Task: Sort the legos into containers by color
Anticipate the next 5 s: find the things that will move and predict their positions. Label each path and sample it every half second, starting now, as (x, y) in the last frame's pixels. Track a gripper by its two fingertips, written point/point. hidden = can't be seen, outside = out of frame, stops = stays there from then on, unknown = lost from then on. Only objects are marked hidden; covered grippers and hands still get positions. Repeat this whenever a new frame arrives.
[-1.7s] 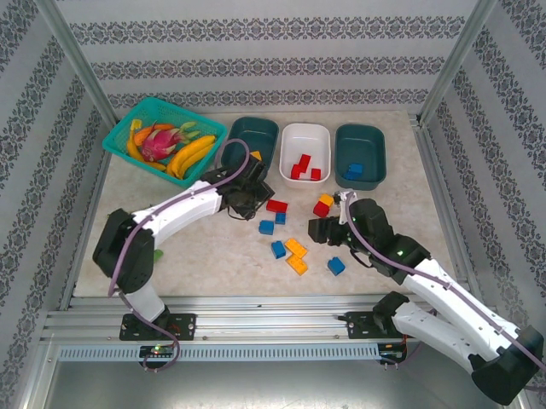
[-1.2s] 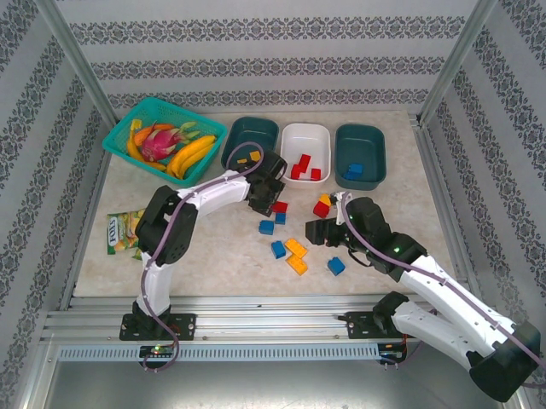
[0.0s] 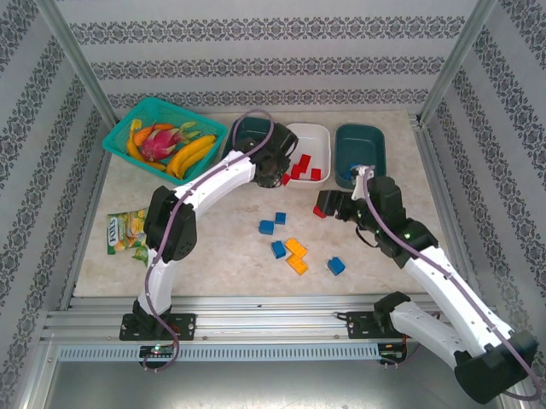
long red lego brick: (281, 177) (285, 169) (289, 161) (292, 154) (290, 155) (289, 154) (289, 154) (289, 154) hidden hidden hidden
blue lego brick: (266, 227) (266, 227) (266, 227) (266, 227) (266, 227) (266, 227) (266, 227) (267, 226) (293, 203) (336, 166) (356, 156)
robot's left gripper: (273, 179)/(279, 171) (289, 145)/(296, 141) (287, 144)/(294, 142) (284, 145)/(298, 143) (277, 129)/(296, 124) (217, 206)/(239, 200) (204, 236)/(224, 232) (205, 238)/(225, 233) (241, 205)/(259, 199) (296, 160)/(312, 154) (306, 155)/(321, 149)
robot's right gripper: (320, 195)/(339, 197) (322, 164)/(341, 169) (324, 165)/(343, 172) (324, 166)/(342, 173) (322, 170)/(341, 175) (273, 219)/(296, 218) (257, 225)/(280, 228) (261, 226)/(273, 228) (295, 180)/(307, 184) (344, 149)/(354, 153) (353, 153)/(364, 159)

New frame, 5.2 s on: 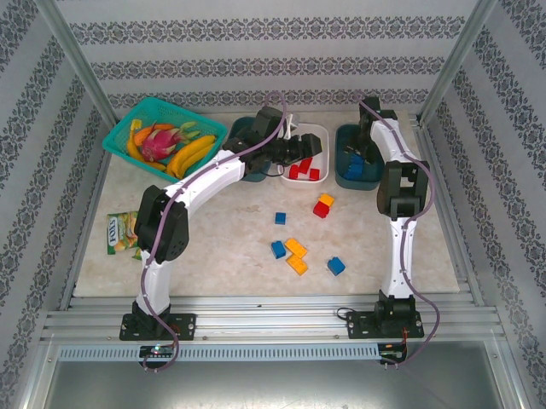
small blue lego brick: (280, 218) (280, 218) hidden hidden (280, 218) hidden hidden (369, 174) (370, 174) (371, 175) hidden
robot's left gripper: (305, 156)/(321, 149) (292, 161)/(309, 156) (239, 218)/(257, 215) (224, 240)/(242, 236) (224, 240)/(242, 236) (254, 201)/(272, 197) (305, 166)/(321, 160) (312, 164)/(328, 159) (310, 167)/(326, 162) (289, 179)/(306, 175) (241, 218)/(260, 214)
robot's right gripper: (350, 153)/(365, 160) (335, 126)/(355, 134) (283, 212)/(309, 212) (270, 224)/(292, 224) (275, 217)/(284, 218) (302, 178)/(310, 179) (359, 159)/(366, 162) (362, 166)/(369, 169) (365, 167)/(375, 173) (341, 155)/(356, 161) (285, 216)/(304, 214)

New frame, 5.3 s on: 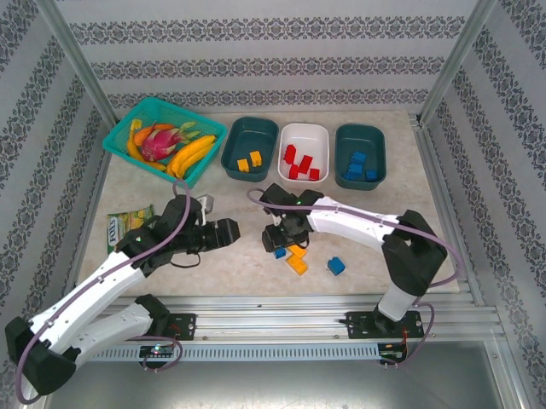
blue lego brick: (278, 249) (278, 249) (275, 248) (275, 248) (277, 242) (292, 208) (344, 146) (345, 153) stops
robot's left gripper: (221, 236)/(239, 232) (214, 241)/(232, 235) (214, 241)/(232, 235) (212, 243)/(230, 236) (211, 242)/(229, 235) (238, 215)/(256, 208) (298, 166)/(314, 159) (305, 162)/(320, 156) (292, 179)/(308, 172) (277, 241)/(293, 227) (284, 253)/(298, 240)
robot's right gripper: (271, 246)/(286, 241) (270, 252)/(284, 248) (267, 250)/(281, 244) (263, 245)/(281, 236) (270, 247)/(279, 242) (292, 194)/(300, 193) (341, 141)/(348, 143) (343, 148)/(351, 151) (340, 141)/(354, 146) (302, 216)/(327, 212) (310, 251)/(333, 246)

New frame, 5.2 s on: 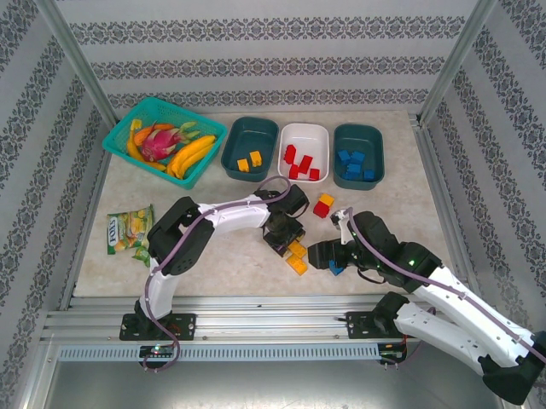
long orange lego brick: (295, 248) (282, 207) (269, 166) (261, 142) stops
long orange lego brick: (297, 264) (297, 264) (297, 264) (297, 264) (297, 264) (297, 264) (297, 264) (298, 263) (298, 255) (278, 210) (254, 157)
robot's left gripper: (287, 252)/(298, 242) (288, 243)/(295, 237) (255, 156)/(261, 149) (255, 142)/(261, 138) (253, 145)/(265, 135) (259, 174)/(274, 158) (275, 263)/(292, 245) (293, 271)/(306, 259) (297, 264)/(303, 258) (278, 192)/(284, 186) (248, 148)/(254, 145)
robot's right gripper: (310, 252)/(332, 247) (309, 253)/(331, 248) (287, 203)/(308, 202) (277, 171)/(298, 176) (276, 171)/(297, 176) (299, 197)/(322, 195) (314, 260)/(337, 256) (318, 259)/(342, 256) (317, 255)/(341, 252) (301, 198)/(326, 197) (285, 158)/(309, 162)

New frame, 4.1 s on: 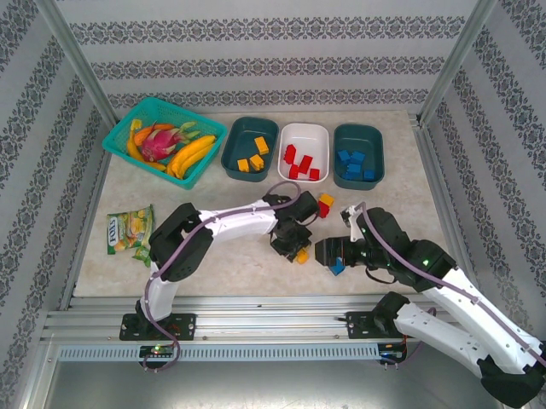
long orange lego brick: (298, 253) (273, 200) (249, 147) (248, 149) (247, 150) (247, 150) (247, 150) (247, 150) (247, 150) hidden hidden
small red lego brick: (321, 210) (321, 210) (321, 210) (321, 210) (321, 210) (321, 210) (320, 210) (317, 203) (311, 185) (303, 152) (308, 145)
robot's left gripper: (296, 257)/(302, 251) (269, 172)/(276, 166) (246, 146)/(252, 142) (242, 150)/(249, 146) (241, 145)/(255, 136) (257, 151)/(276, 144) (256, 209)/(276, 206) (256, 207)/(275, 205) (267, 181)/(285, 174) (267, 151)/(282, 141) (273, 150)/(288, 139)
robot's right gripper: (317, 250)/(341, 247) (297, 185)/(321, 185) (284, 157)/(307, 161) (286, 159)/(309, 165) (304, 173)/(329, 182) (313, 190)/(335, 203) (314, 201)/(330, 211) (317, 205)/(327, 211) (308, 174)/(320, 179) (298, 147)/(309, 150) (305, 140)/(317, 143)

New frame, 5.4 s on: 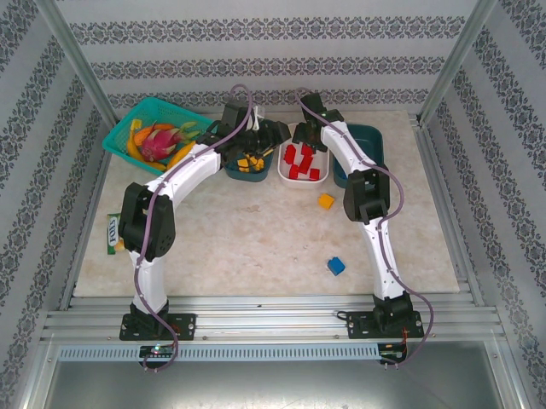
robot's left gripper: (275, 146)/(290, 136) (288, 166)/(305, 160) (313, 192)/(333, 195) (317, 193)/(339, 201) (316, 200)/(336, 208) (323, 200)/(333, 204) (307, 163)/(319, 163) (253, 134)/(263, 131) (244, 139)/(253, 135) (242, 140)/(254, 133) (244, 131)/(258, 123)
robot's right gripper: (301, 140)/(319, 145) (320, 130)/(339, 137) (342, 216)/(365, 226) (343, 240)/(366, 249) (344, 245)/(366, 255) (344, 244)/(365, 255) (338, 205)/(357, 212) (295, 163)/(316, 168) (295, 161)/(315, 169) (297, 162)/(316, 171) (307, 182)/(328, 190)

